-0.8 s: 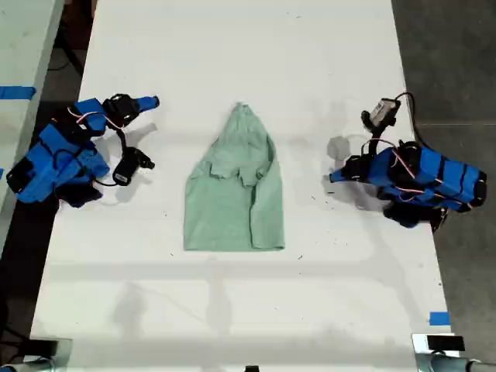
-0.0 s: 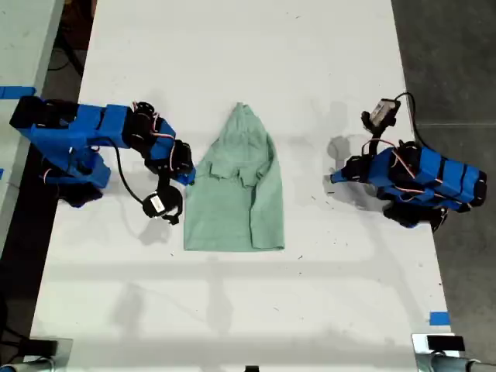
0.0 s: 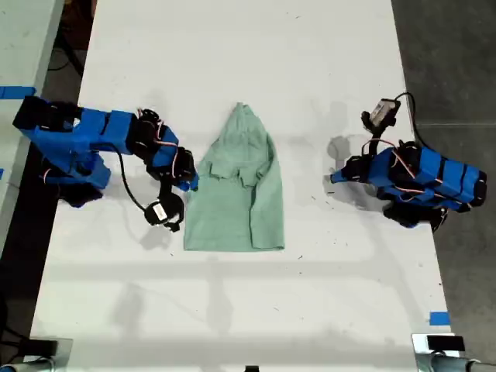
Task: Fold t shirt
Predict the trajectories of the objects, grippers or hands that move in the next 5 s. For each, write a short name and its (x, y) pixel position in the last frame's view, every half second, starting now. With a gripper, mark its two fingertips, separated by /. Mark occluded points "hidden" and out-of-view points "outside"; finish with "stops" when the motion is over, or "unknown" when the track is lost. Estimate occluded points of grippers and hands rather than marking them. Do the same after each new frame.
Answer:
robot's left gripper: (194, 188)/(197, 188) (174, 228)/(191, 226) (188, 223)/(198, 222) (191, 213)/(191, 213) (194, 193)/(195, 193) (244, 202)/(257, 205) (219, 131)/(220, 131) (170, 105)/(170, 105) (158, 99)/(158, 99) stops

